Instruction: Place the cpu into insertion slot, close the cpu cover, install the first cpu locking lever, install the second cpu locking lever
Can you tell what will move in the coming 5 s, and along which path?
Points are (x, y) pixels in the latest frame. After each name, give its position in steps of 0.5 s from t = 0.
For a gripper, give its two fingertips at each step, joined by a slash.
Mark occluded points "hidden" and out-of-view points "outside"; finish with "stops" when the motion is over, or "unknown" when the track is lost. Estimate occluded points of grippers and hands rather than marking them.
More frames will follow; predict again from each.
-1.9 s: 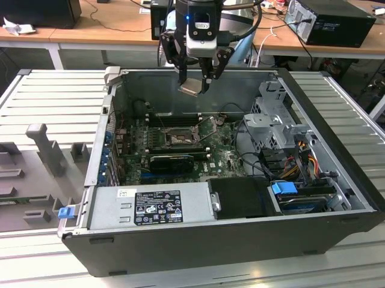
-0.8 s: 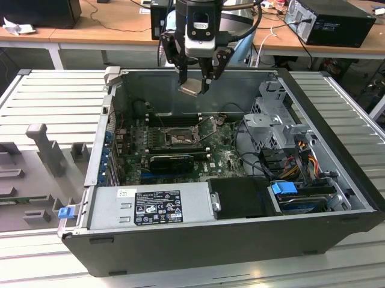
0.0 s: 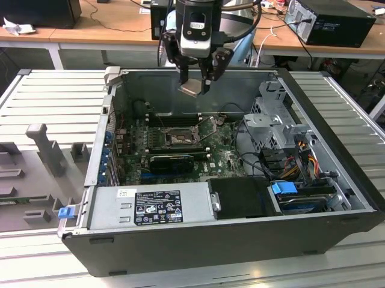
silver square CPU: (191, 88) (192, 88) (191, 88) (191, 89) (191, 89) (191, 90) (191, 91) (192, 91) (192, 92) (192, 95) (192, 99)
gripper: (204, 94)/(186, 86) (204, 95)/(187, 86) (204, 96)/(188, 86) (202, 96)/(186, 86) (201, 97)/(188, 87) (201, 98)/(189, 87) (201, 99)/(190, 88) (200, 101)/(192, 88) (199, 102)/(193, 89) (198, 103)/(194, 90) (197, 107)/(194, 94)

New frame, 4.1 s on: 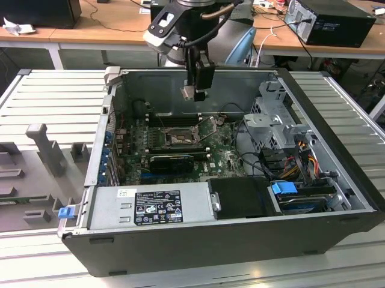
silver square CPU: (192, 92) (192, 96) (192, 99) (191, 103) (191, 107) (191, 109) (191, 111) (191, 113) (191, 114) stops
gripper: (199, 102)/(193, 89) (198, 103)/(195, 91) (197, 108)/(194, 95) (197, 113)/(194, 100) (196, 117)/(193, 104) (196, 119)/(193, 106) (195, 122)/(192, 109) (195, 123)/(192, 110) (195, 124)/(192, 111) stops

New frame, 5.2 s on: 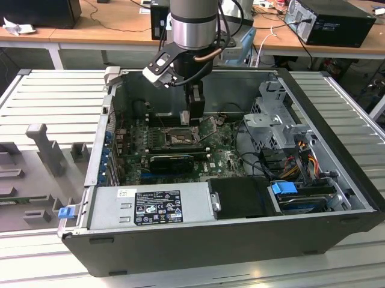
silver square CPU: (190, 118) (190, 119) (189, 120) (189, 122) (186, 126) (183, 128) (182, 129) (181, 130) (180, 131) stops
gripper: (194, 127)/(192, 114) (194, 128)/(191, 115) (194, 130)/(191, 117) (193, 133)/(191, 120) (188, 136)/(186, 123) (186, 138)/(184, 125) (185, 139)/(183, 126) (183, 140)/(182, 127) (183, 140)/(181, 128) (182, 142)/(181, 130) (182, 144)/(180, 131)

